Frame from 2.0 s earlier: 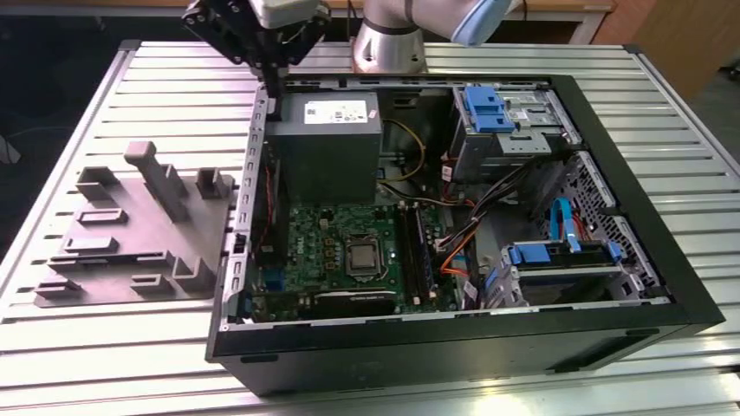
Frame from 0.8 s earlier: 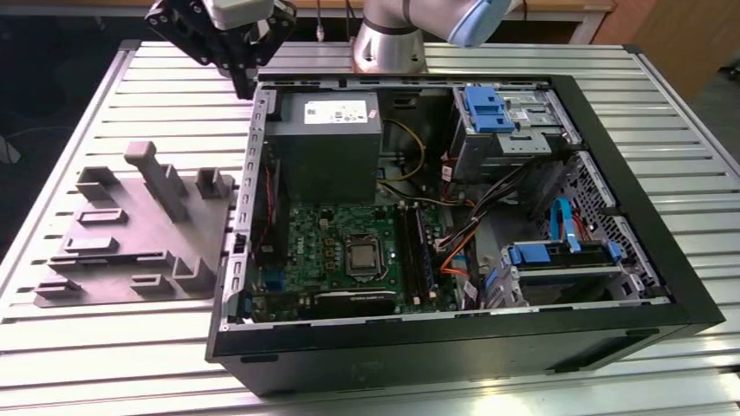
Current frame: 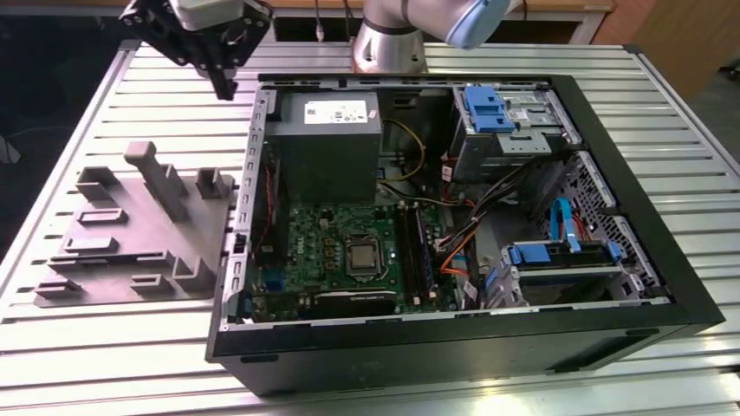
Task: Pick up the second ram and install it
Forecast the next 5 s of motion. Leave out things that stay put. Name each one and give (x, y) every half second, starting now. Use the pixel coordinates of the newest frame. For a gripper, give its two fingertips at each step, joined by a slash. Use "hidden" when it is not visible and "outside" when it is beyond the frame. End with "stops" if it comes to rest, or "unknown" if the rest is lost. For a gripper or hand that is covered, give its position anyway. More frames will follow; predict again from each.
gripper: (225, 100)/(225, 100) (209, 100)/(209, 100) (189, 101)/(189, 101) (171, 102)/(171, 102) (157, 103)/(157, 103) (149, 106)/(149, 106) (142, 113)/(142, 113) (134, 120)/(134, 120) (128, 129)/(128, 129) (122, 137)/(122, 137) (112, 144)/(112, 144)

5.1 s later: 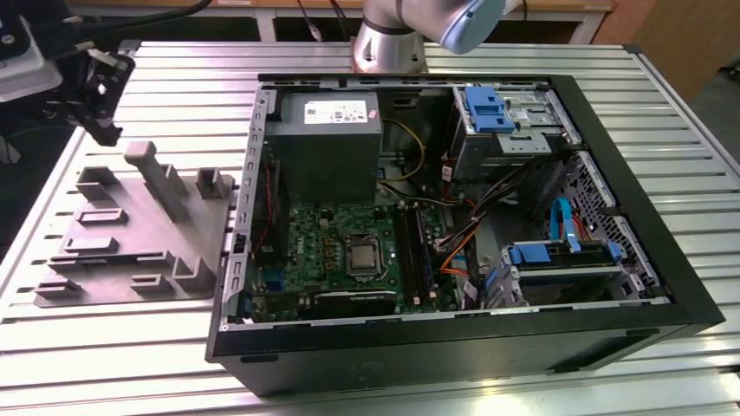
gripper: (109, 145)/(109, 145) (95, 152)/(95, 152) (88, 159)/(88, 159) (83, 167)/(83, 167) (82, 177)/(82, 177) (82, 187)/(82, 187) (83, 196)/(83, 196) (84, 204)/(84, 204) (85, 210)/(85, 210) stops

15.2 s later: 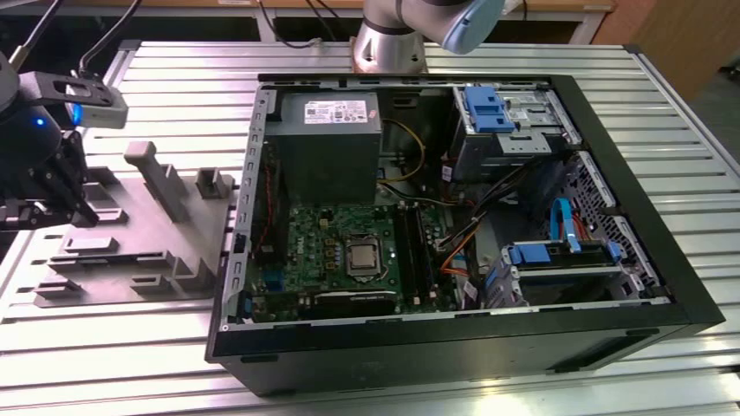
gripper: (85, 228)/(85, 228) (87, 230)/(87, 231) (89, 236)/(89, 236) (90, 242)/(90, 242) (91, 249)/(91, 249) (93, 254)/(93, 254) (96, 257)/(96, 257) stops

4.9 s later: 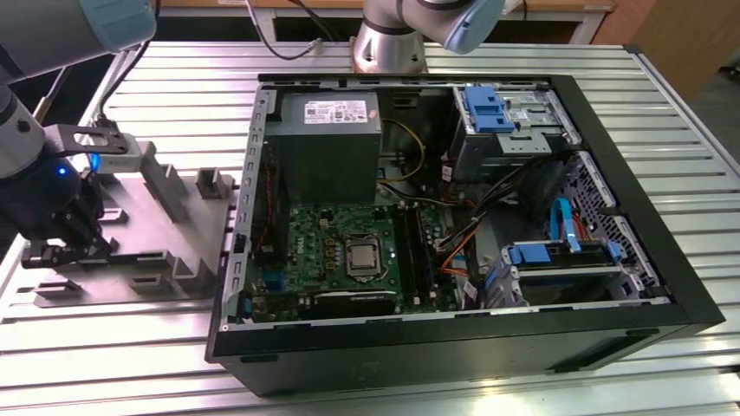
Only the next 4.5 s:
gripper: (99, 258)/(99, 258) (100, 257)/(99, 259) (102, 251)/(97, 265) stops

